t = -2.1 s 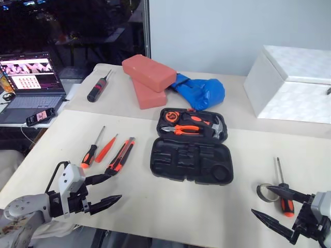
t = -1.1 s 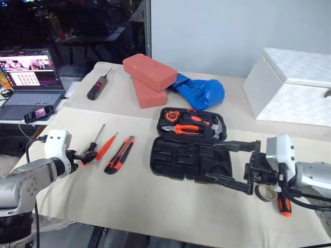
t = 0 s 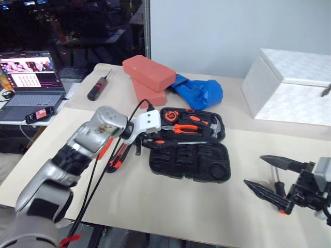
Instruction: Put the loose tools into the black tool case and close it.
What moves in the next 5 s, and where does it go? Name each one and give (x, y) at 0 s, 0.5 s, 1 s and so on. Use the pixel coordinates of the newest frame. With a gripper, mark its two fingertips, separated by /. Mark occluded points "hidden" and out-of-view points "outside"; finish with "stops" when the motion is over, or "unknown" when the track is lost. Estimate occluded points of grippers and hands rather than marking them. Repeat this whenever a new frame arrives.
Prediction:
black tool case: (190, 146) (189, 146) (189, 144) (188, 144) (188, 143) (187, 143) (187, 143) (181, 141) (185, 143) (183, 145) (181, 145)
black and orange screwdriver: (280, 188) (279, 187) (279, 187) (280, 187) (280, 187) (283, 186) (281, 179) (205, 138) (199, 150) (195, 152) (192, 152)
slim orange tester screwdriver: (105, 146) (104, 146) (105, 146) (106, 146) (106, 146) (105, 146) (104, 147) (97, 148) (103, 147) (101, 148) (99, 148)
black tape roll: (264, 190) (263, 189) (263, 189) (263, 189) (264, 189) (263, 188) (263, 188) (257, 183) (262, 187) (260, 186) (258, 185)
left gripper: (162, 139)/(163, 147) (168, 139)/(168, 146) (174, 142)/(174, 153) (182, 145)/(182, 163) (191, 148)/(191, 173) (188, 149)/(188, 175) (176, 148)/(180, 173) (144, 150)/(151, 172) (138, 150)/(147, 172) (139, 149)/(148, 171) (137, 149)/(146, 170)
right gripper: (260, 157)/(244, 180) (274, 158)/(255, 183) (280, 159)/(259, 179) (290, 162)/(265, 173) (291, 176)/(267, 184) (295, 182)/(278, 199) (285, 176)/(281, 188) (214, 138)/(214, 146) (209, 148)/(208, 154) (205, 149)/(203, 156) (198, 147)/(195, 154)

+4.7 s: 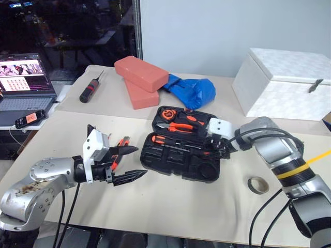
black tool case: (181, 145) (180, 145) (174, 143) (172, 144) (175, 145) (176, 146) (174, 145) (175, 146) (176, 146) stops
black and orange screwdriver: (173, 142) (172, 142) (166, 141) (163, 142) (166, 143) (167, 143) (165, 143) (167, 143) (168, 143) stops
black and orange screwdriver: (193, 152) (192, 152) (186, 151) (183, 152) (186, 153) (187, 153) (186, 153) (187, 153) (188, 153) stops
slim orange tester screwdriver: (99, 148) (99, 148) (94, 150) (90, 151) (92, 151) (94, 151) (92, 151) (93, 151) (95, 150) (96, 150) (98, 147)
orange and black utility knife: (115, 156) (114, 156) (109, 157) (106, 159) (108, 159) (110, 158) (108, 159) (109, 159) (110, 159) stops
black tape roll: (258, 185) (257, 185) (248, 180) (248, 181) (253, 184) (253, 184) (251, 183) (253, 184) (254, 185) (255, 187) (256, 188)
left gripper: (139, 149)/(147, 171) (135, 149)/(145, 170) (129, 148)/(140, 168) (126, 146)/(138, 164) (126, 145)/(139, 163) (126, 145)/(139, 163) (125, 144)/(139, 162) (125, 147)/(138, 164) (123, 149)/(137, 166) (116, 149)/(131, 166) (107, 150)/(117, 160)
right gripper: (204, 147)/(201, 158) (194, 146)/(192, 152) (183, 144)/(182, 148) (179, 141)/(177, 144) (182, 145)/(180, 148) (184, 151)/(182, 155) (180, 154)/(178, 158) (178, 151)/(176, 154) (180, 149)/(178, 152) (189, 148)/(186, 153) (194, 148)/(190, 164)

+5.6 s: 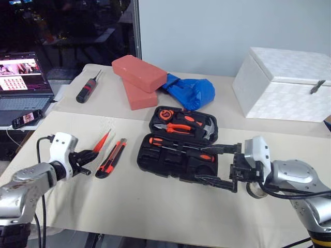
slim orange tester screwdriver: (100, 144) (154, 144) (165, 150) (168, 151) (167, 151) (163, 151) stops
orange and black utility knife: (112, 159) (114, 157) (113, 157) (113, 158) (112, 158) (112, 158) (112, 158) (111, 158) (111, 159) (112, 158) (153, 155)
left gripper: (96, 150)/(99, 153) (141, 144)/(142, 148) (154, 147)/(153, 151) (157, 148)/(156, 152) (156, 148)/(156, 152) (156, 145)/(154, 153) (170, 140)/(170, 144) (166, 146)/(165, 150) (123, 138)/(134, 144) (110, 155)/(121, 159) (149, 151)/(152, 164)
right gripper: (200, 149)/(194, 177) (230, 153)/(220, 179) (241, 157)/(227, 184) (243, 158)/(228, 184) (242, 158)/(227, 184) (242, 156)/(227, 183) (239, 154)/(225, 181) (238, 153)/(224, 181) (232, 149)/(221, 178) (228, 149)/(218, 177) (240, 155)/(230, 183)

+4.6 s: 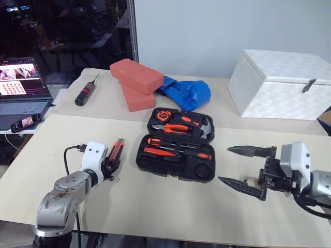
orange and black utility knife: (113, 158) (163, 154) (169, 164) (170, 167) stops
black tape roll: (253, 185) (258, 188) (260, 190) (260, 190) (258, 189) (257, 188) (256, 187) (246, 178) (226, 167) (211, 173) (208, 175)
left gripper: (109, 160)/(119, 163) (159, 149)/(160, 164) (164, 161)/(162, 169) (169, 159)/(169, 166) (169, 155)/(170, 159) (176, 156)/(175, 166) (180, 159)/(179, 178) (171, 163)/(172, 181) (161, 163)/(163, 181) (156, 163)/(160, 180) (142, 129)/(152, 136)
right gripper: (227, 149)/(218, 177) (244, 156)/(233, 185) (240, 160)/(227, 189) (241, 160)/(226, 188) (247, 163)/(230, 188) (261, 173)/(244, 189) (261, 182)/(252, 189) (243, 177)/(239, 182) (224, 168)/(222, 174) (210, 175)/(208, 180) (207, 147)/(203, 153)

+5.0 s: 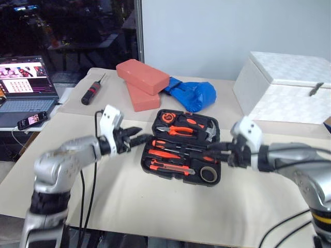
black tool case: (182, 148) (180, 148) (178, 148) (172, 146) (177, 145) (172, 159) (168, 147) (169, 139) (167, 139) stops
black and orange screwdriver: (173, 146) (170, 146) (169, 147) (161, 149) (166, 144) hidden hidden hidden hidden hidden hidden
black and orange screwdriver: (194, 156) (193, 157) (191, 157) (184, 159) (187, 153) hidden hidden hidden hidden hidden hidden
slim orange tester screwdriver: (166, 154) (163, 156) (162, 157) (154, 159) (158, 153) hidden hidden hidden hidden hidden hidden
orange and black utility knife: (170, 168) (168, 169) (166, 171) (158, 174) (162, 165) hidden hidden hidden hidden hidden hidden
black tape roll: (208, 175) (207, 176) (206, 178) (199, 179) (202, 170) hidden hidden hidden hidden hidden hidden
left gripper: (142, 129)/(152, 136) (154, 116)/(155, 119) (153, 119)/(154, 123) (142, 118)/(143, 122) (133, 124)/(134, 130) (110, 148)/(111, 160) (147, 160)/(147, 163) (158, 149)/(158, 152) (157, 147)/(156, 150) stops
right gripper: (207, 147)/(203, 153) (213, 131)/(212, 134) (213, 127)/(212, 131) (212, 126)/(211, 130) (224, 139)/(222, 143) (230, 176)/(228, 181) (197, 163)/(195, 167) (200, 160)/(195, 165) (183, 160)/(181, 163) (178, 155)/(176, 158) (178, 154)/(177, 158)

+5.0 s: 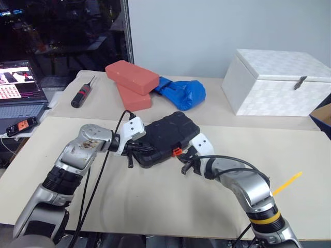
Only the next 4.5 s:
black tool case: (165, 139) (164, 139) (164, 140) (164, 141) (162, 140) (159, 139) stops
right gripper: (178, 154)/(177, 158) (174, 142)/(172, 145) (182, 152)/(180, 154) (178, 155)/(176, 157) (176, 152)/(174, 154) (172, 140)/(170, 143) (174, 140)/(170, 144) (180, 146)/(174, 151) (176, 149)/(173, 152) (179, 150)/(172, 156)

